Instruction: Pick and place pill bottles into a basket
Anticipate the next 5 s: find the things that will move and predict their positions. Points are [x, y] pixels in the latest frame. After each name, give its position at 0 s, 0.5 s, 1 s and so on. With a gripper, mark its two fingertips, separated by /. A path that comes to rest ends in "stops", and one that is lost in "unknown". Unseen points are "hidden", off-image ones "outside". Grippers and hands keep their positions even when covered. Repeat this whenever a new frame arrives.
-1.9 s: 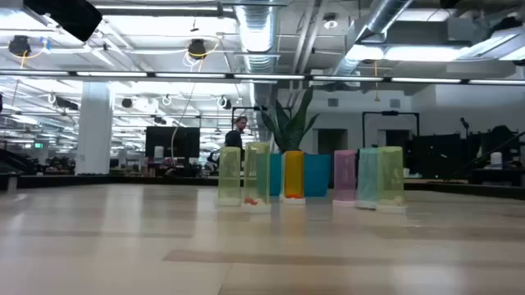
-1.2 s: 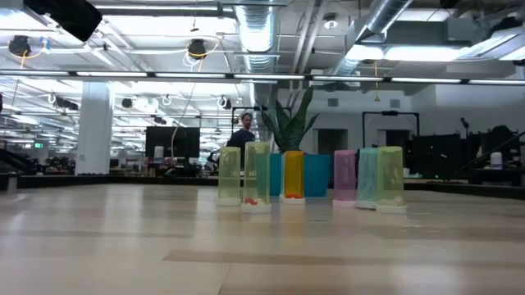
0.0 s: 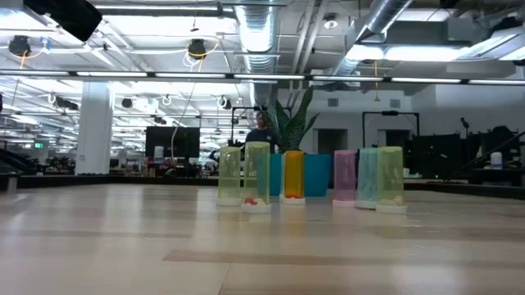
robot's left gripper: [98, 24]/[98, 24] [100, 23]/[100, 23] [108, 28]/[108, 28] [121, 8]/[121, 8] outside [181, 43]/[181, 43] [169, 19]/[169, 19] [166, 16]/[166, 16] [162, 20]/[162, 20] [158, 26]/[158, 26] [158, 25]/[158, 25]
robot's right gripper: outside outside outside outside outside outside [383, 54]/[383, 54] [409, 81]/[403, 88] [425, 113]/[417, 126] [420, 145]/[423, 160] [411, 135]/[414, 155]

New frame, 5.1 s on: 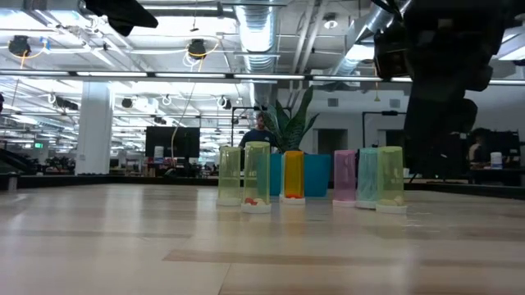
yellow pill bottle: [390, 180] [390, 180] [387, 180] [383, 180] [383, 180] [387, 179] [399, 179] [418, 180] [425, 174] [405, 144] [356, 114]
robot's right gripper: [408, 136]/[412, 155] [403, 153]/[408, 170] [387, 173]/[394, 188] [372, 174]/[384, 189] [372, 175]/[383, 188] [379, 178]/[385, 187] [392, 179]/[397, 188] [418, 192]/[422, 198] [424, 186]/[429, 187] [399, 151]/[404, 153] [339, 115]/[343, 118]

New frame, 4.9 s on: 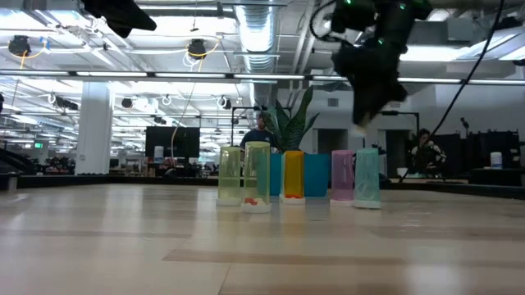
yellow pill bottle: [366, 115] [315, 109] hidden hidden hidden hidden hidden hidden hidden hidden hidden
robot's right gripper: [354, 124]/[359, 127] [302, 107]/[306, 110] [282, 139]/[285, 141] [282, 165]/[285, 166] [282, 169]/[285, 169] [281, 171]/[284, 172] [274, 170]/[276, 171] stops

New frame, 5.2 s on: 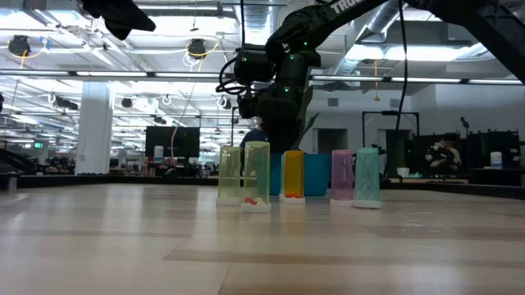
robot's right gripper: [271, 169]/[272, 170] [271, 169]/[272, 170] [271, 169]/[272, 170] [276, 170]/[277, 171] [286, 172]/[287, 172] [290, 155]/[291, 156] [313, 98]/[315, 103] [355, 28]/[355, 36] [411, 90]/[408, 94] [413, 142]/[408, 147] [386, 150]/[386, 159]

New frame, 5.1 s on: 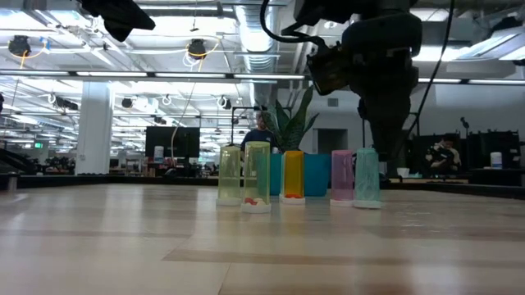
robot's right gripper: [383, 151]/[384, 160] [367, 150]/[369, 160] [364, 151]/[366, 160] [367, 154]/[368, 161] [366, 153]/[367, 161] [367, 153]/[368, 161] [366, 155]/[367, 161] [366, 161]/[367, 166] [368, 191]/[367, 196] [367, 191]/[366, 196] [374, 191]/[373, 194]

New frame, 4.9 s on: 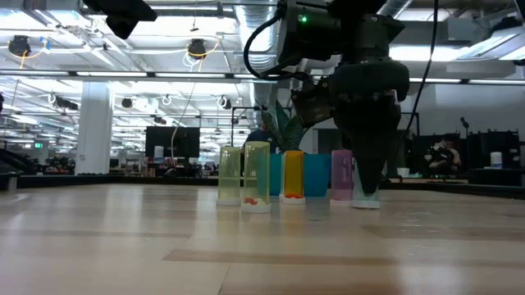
teal pill bottle: [366, 179] [391, 178] [408, 170] [383, 138] [333, 105] [323, 126] [315, 144] hidden hidden hidden hidden
robot's right gripper: [369, 191]/[368, 195] [399, 192]/[397, 194] [420, 189]/[416, 187] [389, 144]/[388, 145] [323, 113]/[324, 115] [314, 139]/[314, 141] [307, 156]/[307, 157] [311, 175]/[311, 176] [306, 177]/[305, 178] [302, 179]/[301, 179] [300, 179]/[300, 180]

